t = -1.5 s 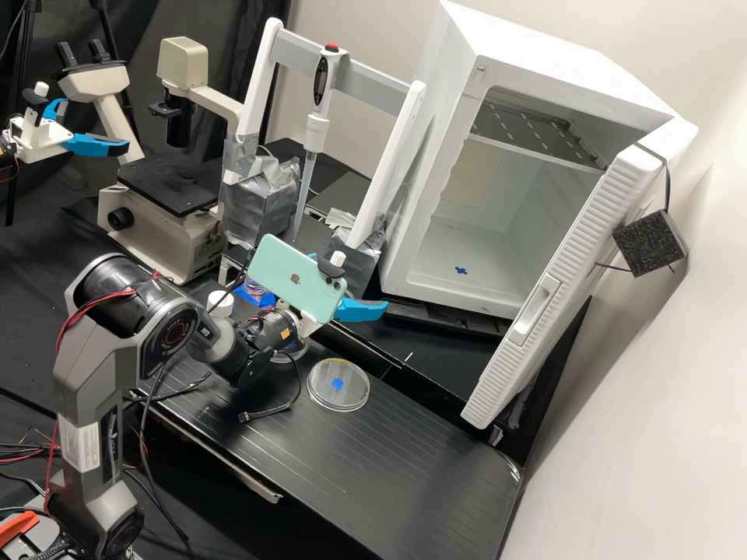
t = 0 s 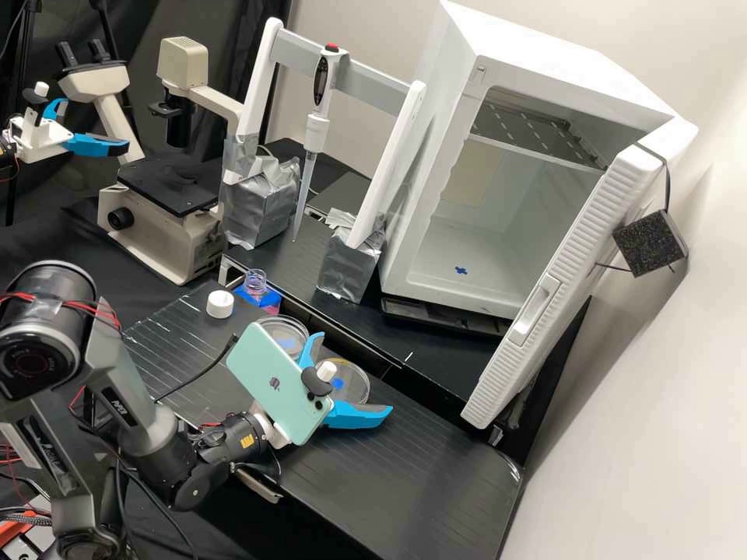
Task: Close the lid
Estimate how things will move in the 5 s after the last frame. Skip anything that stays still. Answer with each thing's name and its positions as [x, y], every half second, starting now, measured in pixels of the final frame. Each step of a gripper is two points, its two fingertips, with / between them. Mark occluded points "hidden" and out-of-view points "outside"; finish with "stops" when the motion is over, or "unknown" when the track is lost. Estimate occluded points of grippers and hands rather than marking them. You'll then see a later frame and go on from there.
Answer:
clear petri dish lid with blue mark: [338, 384] [338, 384] [338, 384] [338, 384] [338, 384] [340, 385] [345, 387] [348, 388] [339, 366] [296, 336] [275, 326]
robot's right gripper: [377, 414]/[320, 345] [377, 419]/[319, 351] [378, 412]/[317, 349] [372, 410]/[309, 351] [377, 425]/[315, 364] [370, 410]/[322, 365] [371, 410]/[324, 364] [372, 410]/[325, 363] [366, 395]/[318, 346] [323, 341]/[263, 312] [304, 331]/[241, 309]

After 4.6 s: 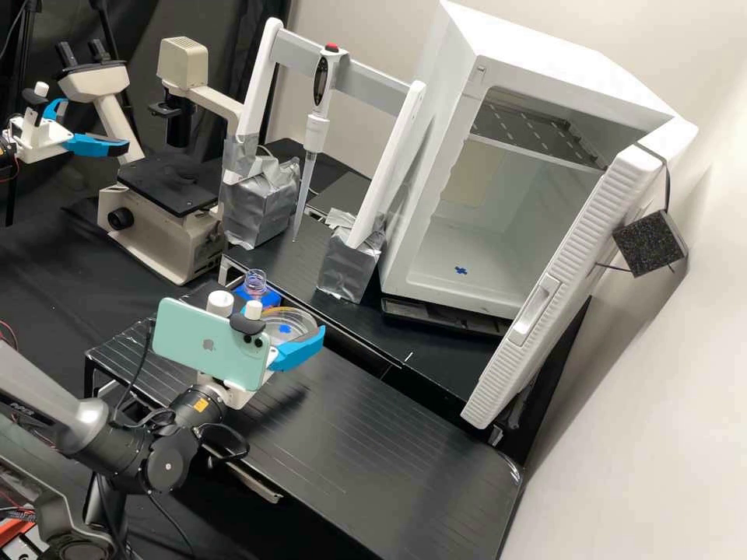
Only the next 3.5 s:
robot's right gripper: [315, 336]/[254, 311] [304, 332]/[241, 309] [307, 340]/[247, 313] [314, 342]/[254, 313] [320, 351]/[242, 313] [319, 340]/[240, 303] [305, 302]/[221, 263] [314, 309]/[237, 263]

